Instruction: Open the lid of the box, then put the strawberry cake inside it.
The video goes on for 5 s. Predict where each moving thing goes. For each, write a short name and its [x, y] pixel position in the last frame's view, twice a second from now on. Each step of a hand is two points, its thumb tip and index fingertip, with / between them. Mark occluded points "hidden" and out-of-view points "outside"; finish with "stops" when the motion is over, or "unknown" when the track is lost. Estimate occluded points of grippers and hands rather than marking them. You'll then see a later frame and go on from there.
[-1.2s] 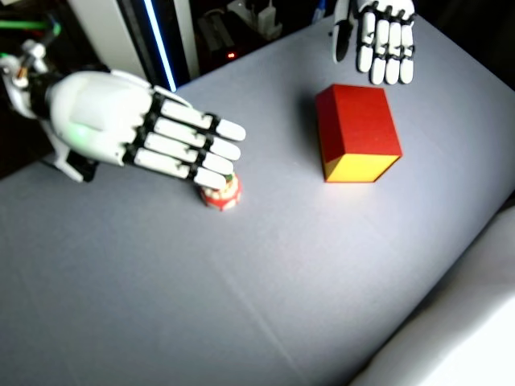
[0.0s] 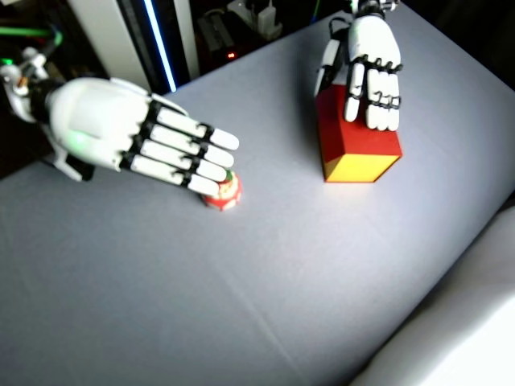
red-lidded yellow box: [357, 133] [366, 137] [375, 140] [375, 145] stops
strawberry cake: [221, 190] [221, 190] [221, 190] [221, 190] [221, 190] hidden hidden hidden hidden [386, 119] [377, 141]
left robot hand: [187, 115]/[237, 144] [184, 118]/[234, 148] [182, 121]/[231, 150] [182, 123]/[230, 151] [190, 133]/[231, 159] [209, 156]/[235, 176] [237, 159]/[253, 174] [299, 129]/[315, 138] [369, 104]/[388, 110] [396, 107]/[420, 111] [393, 120]/[427, 118]
right robot hand: [317, 95]/[349, 120] [347, 81]/[401, 98] [382, 64]/[460, 68] [423, 77]/[494, 62] [429, 79]/[490, 59] [382, 64]/[430, 60] [353, 54]/[391, 61] [351, 53]/[390, 61] [348, 53]/[392, 64] [344, 49]/[388, 70] [344, 57]/[388, 83]

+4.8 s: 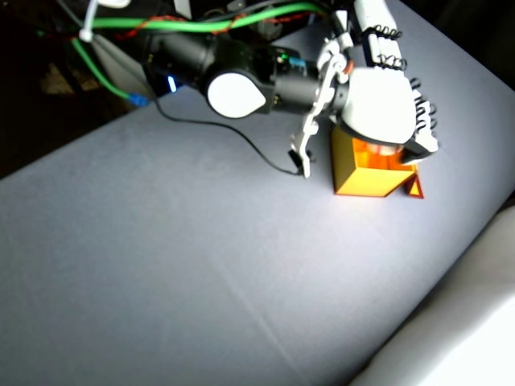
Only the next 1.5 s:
strawberry cake: [383, 137] [368, 148] stops
left robot hand: [390, 125]/[414, 129] [398, 113]/[447, 102] [366, 84]/[401, 84] [222, 96]/[285, 116]
right robot hand: [344, 56]/[387, 83] [344, 58]/[390, 84] [340, 64]/[385, 76] [348, 52]/[398, 55]

